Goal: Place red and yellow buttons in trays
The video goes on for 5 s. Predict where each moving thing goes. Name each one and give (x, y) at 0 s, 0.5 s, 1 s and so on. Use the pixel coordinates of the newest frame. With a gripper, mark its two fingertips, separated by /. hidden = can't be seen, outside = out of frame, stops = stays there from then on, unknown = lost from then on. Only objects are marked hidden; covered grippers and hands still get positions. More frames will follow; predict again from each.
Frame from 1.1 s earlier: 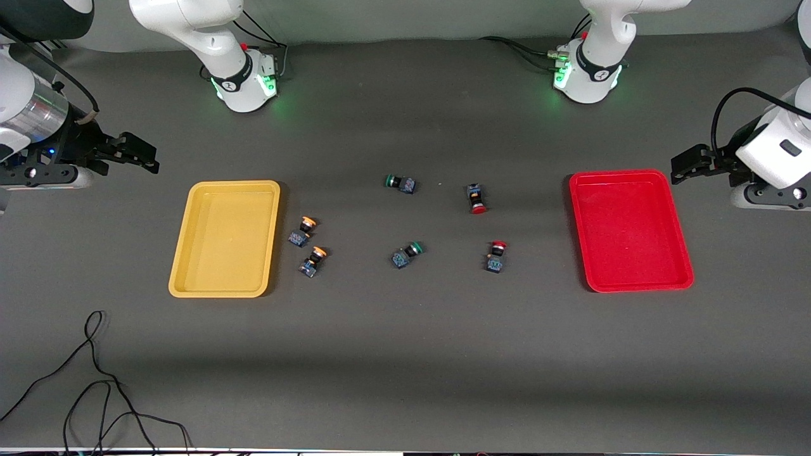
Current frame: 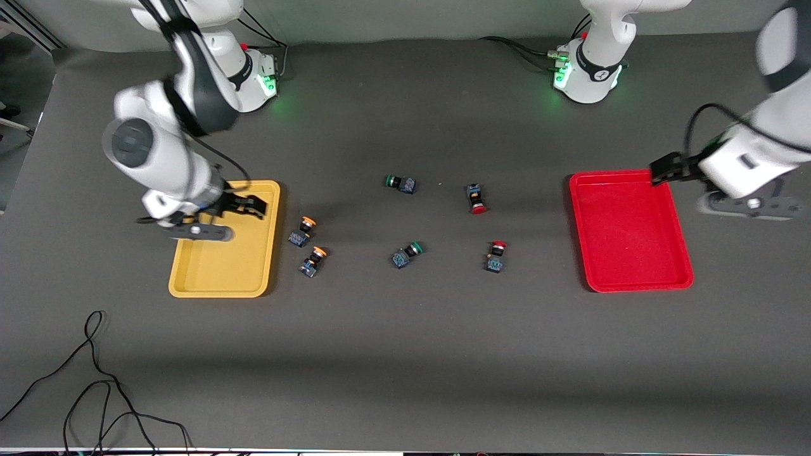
yellow-capped push button: (303, 231) (303, 231) (303, 231) (303, 231) (290, 229) (262, 225) (232, 227) hidden hidden hidden hidden
red-capped push button: (475, 199) (475, 199) (475, 199) hidden hidden hidden hidden (630, 212) (613, 221) (608, 224) (607, 224)
robot's left gripper: (656, 181)/(707, 185) (543, 181)/(586, 180) (471, 185)/(510, 182) (465, 208)/(499, 204) (461, 207)/(488, 205) (474, 205)/(485, 203) (523, 196)/(536, 194) (630, 214)/(644, 213) (603, 232)/(618, 232) (623, 230)/(663, 230) (553, 236)/(593, 239)
robot's right gripper: (222, 214)/(259, 216) (265, 222)/(297, 227) (287, 226)/(316, 233) (294, 228)/(314, 233) (297, 230)/(310, 233) (263, 220)/(278, 223) (222, 222)/(245, 225) (243, 243)/(275, 249) (286, 269)/(315, 278) (297, 267)/(324, 276) (309, 267)/(319, 270)

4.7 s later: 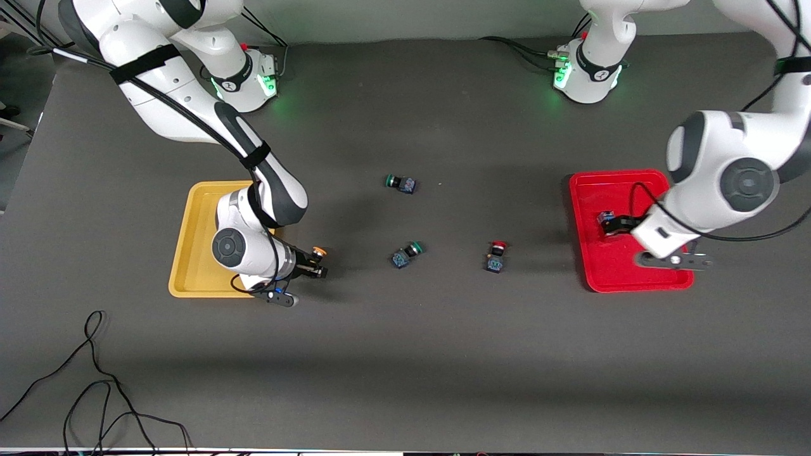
yellow-capped push button: (313, 261) (302, 253) (248, 249) (232, 247) stops
red-capped push button: (495, 257) (495, 257) hidden hidden hidden hidden (688, 229) (671, 233) (653, 236) (645, 238) (645, 238)
robot's left gripper: (615, 232)/(657, 234) (499, 236)/(537, 238) (482, 256)/(516, 260) (483, 261)/(509, 264) (494, 263)/(509, 264) (600, 237)/(619, 235) (682, 247)/(699, 245) (643, 243)/(664, 241) (688, 225)/(731, 224) (724, 195)/(777, 200) (682, 173)/(737, 181)
robot's right gripper: (306, 267)/(324, 273) (299, 261)/(309, 264) (228, 250)/(241, 251) (220, 252)/(252, 255) (230, 257)/(262, 261) (229, 257)/(262, 260) (156, 239)/(194, 246) (143, 247)/(183, 253) (149, 251)/(190, 254) (128, 258)/(172, 260) (97, 217)/(141, 218)

